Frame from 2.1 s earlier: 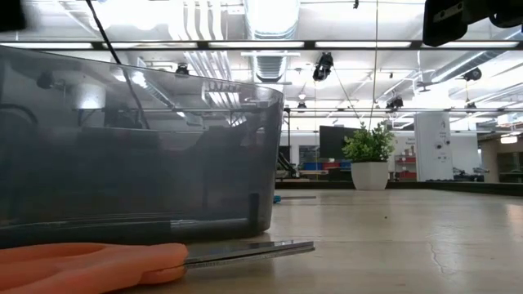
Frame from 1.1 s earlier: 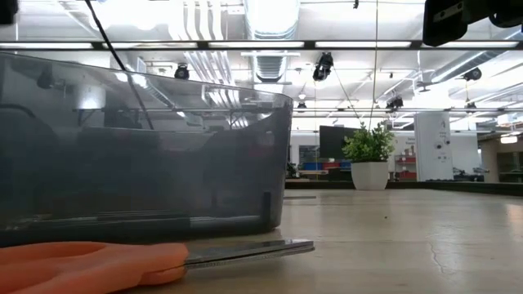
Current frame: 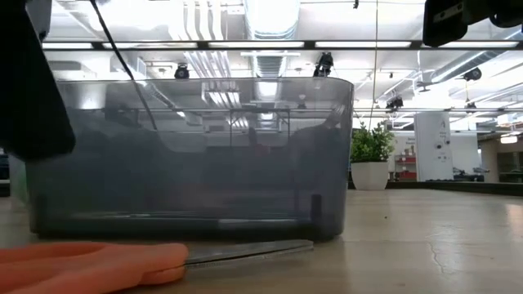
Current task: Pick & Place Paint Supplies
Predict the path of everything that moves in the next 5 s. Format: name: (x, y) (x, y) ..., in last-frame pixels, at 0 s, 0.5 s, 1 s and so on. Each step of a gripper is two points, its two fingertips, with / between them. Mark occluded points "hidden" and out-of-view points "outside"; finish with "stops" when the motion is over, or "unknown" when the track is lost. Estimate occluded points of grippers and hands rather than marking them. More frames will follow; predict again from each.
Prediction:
gray translucent plastic bin: (187, 158) (187, 158) (187, 158) (187, 158) (187, 158) (187, 158) (187, 158) (187, 158) (188, 158) (197, 158) (212, 158)
orange-handled scissors: (127, 264) (127, 264) (127, 264) (120, 264) (108, 262) (114, 241) (159, 266) (184, 291) stops
robot's left gripper: (75, 122)/outside outside (4, 267)/outside outside outside outside outside outside outside (29, 89)/outside outside

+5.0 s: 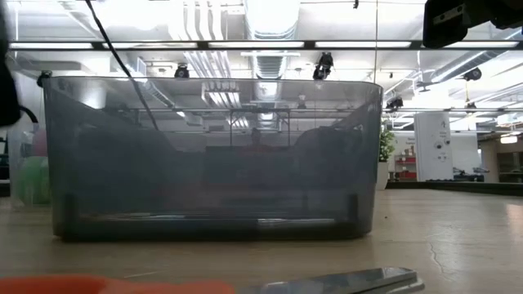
orange-handled scissors: (184, 291) (168, 287) (113, 271) (99, 269) (88, 269) (86, 270) (78, 264) (69, 258) stops

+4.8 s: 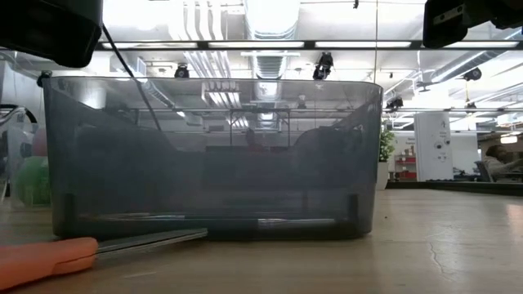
orange-handled scissors: (69, 256) (69, 256) (61, 256) (41, 254) (30, 255) (25, 261) hidden hidden hidden (8, 289) (8, 289)

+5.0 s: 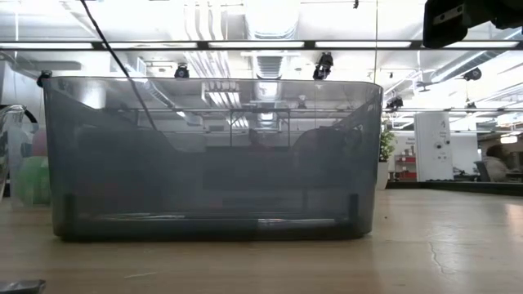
orange-handled scissors: (8, 289) (8, 289) (8, 289) (8, 289) hidden hidden hidden (2, 274) (13, 269) (31, 262) (41, 258)

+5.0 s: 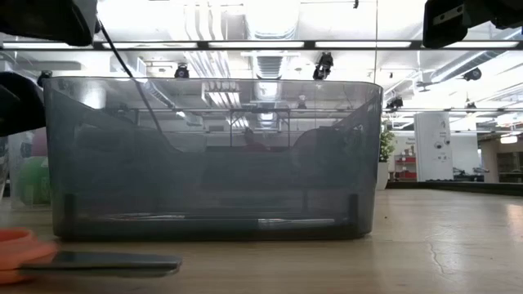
orange-handled scissors: (41, 258) (29, 261) (31, 261) (33, 261) (34, 261) (34, 261) (30, 260) (11, 250) (7, 232) stops
clear box of colored balls: (49, 167) (49, 167) (49, 167) (49, 167) (49, 167) (49, 167) (49, 167) (51, 167) (60, 167) stops
robot's left gripper: outside outside outside outside outside outside outside outside (8, 215)/outside (34, 124)/(17, 106) (109, 76)/(102, 71)

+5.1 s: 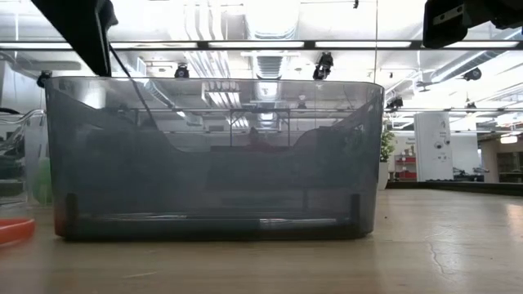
robot's left gripper: (109, 79)/(103, 75) (95, 125)/(86, 123) (112, 162)/(108, 168) (139, 164)/(136, 171) (166, 164)/(167, 170) (202, 162)/(214, 161) (228, 158)/(240, 154) (257, 147)/(268, 141) (254, 123)/(263, 114) (182, 80)/(181, 67) (112, 102)/(88, 90)

